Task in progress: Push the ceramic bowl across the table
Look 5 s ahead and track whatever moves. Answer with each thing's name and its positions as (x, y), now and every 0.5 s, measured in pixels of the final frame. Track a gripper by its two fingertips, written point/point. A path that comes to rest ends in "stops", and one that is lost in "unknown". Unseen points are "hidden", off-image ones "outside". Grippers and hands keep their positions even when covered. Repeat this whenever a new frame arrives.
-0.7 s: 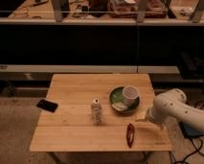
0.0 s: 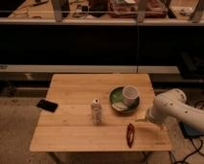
robot's right gripper: (158, 127)/(136, 120) (158, 127)/(136, 120) (158, 127)/(136, 120) (158, 127)/(136, 120) (158, 127)/(136, 120) (158, 127)/(136, 120) (159, 124)/(137, 118) (160, 114)/(142, 109) (154, 109)/(148, 107) (147, 104)/(146, 103) (141, 103)/(140, 103)

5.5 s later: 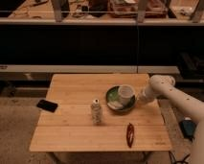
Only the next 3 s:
green ceramic bowl: (120, 99) (115, 98) (108, 97) (99, 96) (89, 96) (80, 95) (72, 94)
translucent plastic cup: (126, 94) (119, 93) (112, 91) (103, 91) (92, 90) (84, 90) (76, 89)
small white item: (115, 105) (109, 103) (103, 102) (94, 103) (84, 103) (75, 101) (67, 100)
robot's right gripper: (137, 103)/(135, 103) (131, 102)/(130, 101) (123, 99)/(122, 99) (115, 98)/(114, 98) (105, 97)/(103, 97) (93, 101)/(92, 101) (86, 101)/(85, 101)

